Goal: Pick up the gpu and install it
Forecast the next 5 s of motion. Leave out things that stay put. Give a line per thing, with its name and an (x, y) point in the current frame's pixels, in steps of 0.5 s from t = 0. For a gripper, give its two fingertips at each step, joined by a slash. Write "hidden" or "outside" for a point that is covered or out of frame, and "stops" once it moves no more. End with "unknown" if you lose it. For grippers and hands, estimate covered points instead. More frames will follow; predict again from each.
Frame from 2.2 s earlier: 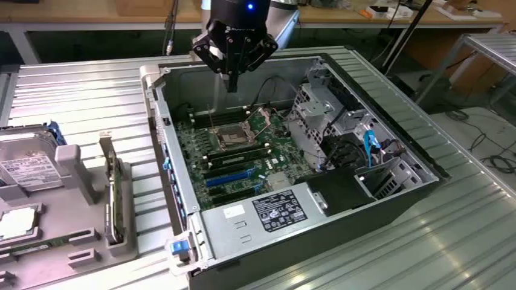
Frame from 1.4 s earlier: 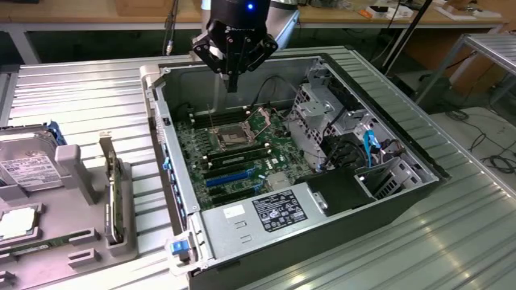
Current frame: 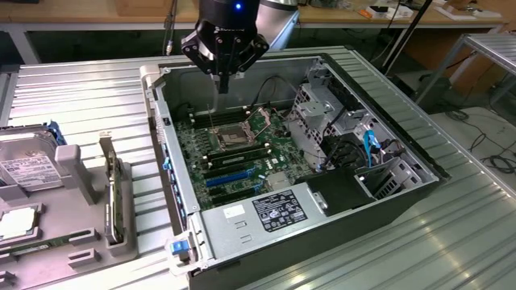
gripper: (221, 89)/(221, 89) (217, 89)/(217, 89) (216, 89)/(216, 89) (214, 90)/(214, 90) (211, 90)/(211, 90) (209, 90)/(208, 90) (207, 91)/(206, 91) (204, 91)/(203, 91) (201, 91)/(200, 91) (196, 92)/(196, 92) (193, 92)/(193, 92)

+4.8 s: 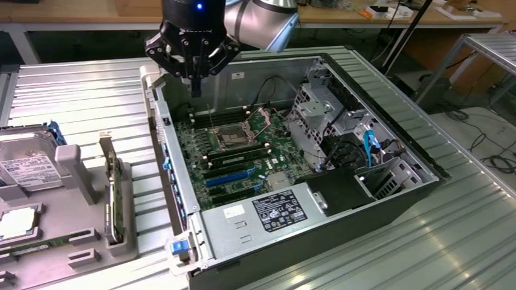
gripper: (195, 92)/(194, 92) (191, 93)/(191, 93) (188, 93)/(188, 93) (185, 94)/(184, 94) (180, 94)/(180, 94) (176, 95)/(175, 95) (173, 95)/(172, 95) (170, 96)/(169, 96) (166, 96)/(166, 96) (162, 97)/(161, 97) (158, 97)/(158, 97)

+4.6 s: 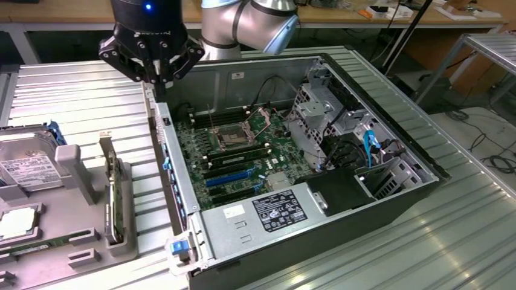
gripper: (161, 97)/(161, 97) (158, 97)/(157, 97) (154, 98)/(153, 98) (149, 99)/(148, 99) (146, 99)/(145, 99) (140, 100)/(140, 100) (135, 101)/(135, 101) (130, 102)/(130, 102) (125, 103)/(124, 103) (119, 104)/(119, 104) (114, 104)/(113, 105)

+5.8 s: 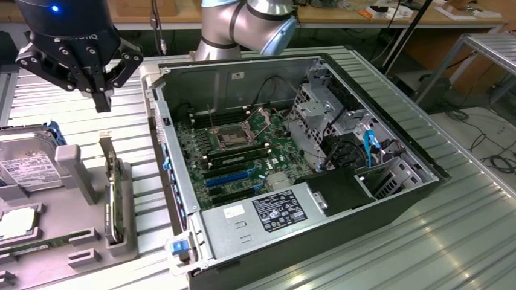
gripper: (103, 106)/(103, 106) (96, 107)/(95, 107) (91, 108)/(90, 108) (90, 108)/(90, 108) (91, 109)/(90, 109) (91, 109)/(90, 109) (101, 108)/(80, 110) (106, 107)/(74, 110) stops

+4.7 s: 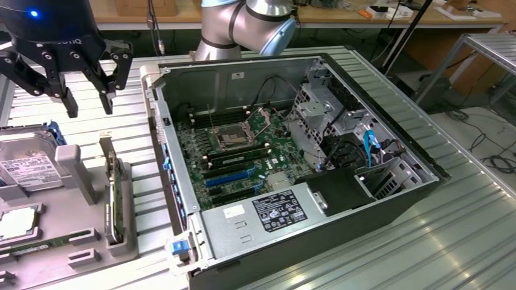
gripper: (106, 108)/(74, 111) (107, 109)/(75, 112) (107, 111)/(76, 114) (108, 113)/(76, 117) (108, 116)/(76, 119) (107, 119)/(76, 123) (106, 123)/(74, 126) (106, 126)/(73, 130) (105, 132)/(72, 136) (104, 136)/(71, 140) (102, 142)/(69, 147)

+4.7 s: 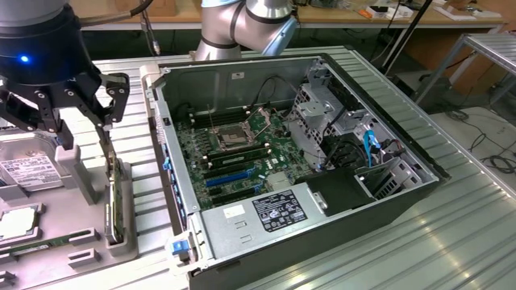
gripper: (103, 138)/(70, 143) (102, 144)/(68, 148) (100, 149)/(66, 154) (99, 153)/(65, 158) (99, 156)/(64, 161) (99, 156)/(64, 161) (99, 157)/(64, 161) (99, 158)/(65, 163) (101, 162)/(68, 167) (102, 166)/(70, 171) (103, 169)/(71, 174)

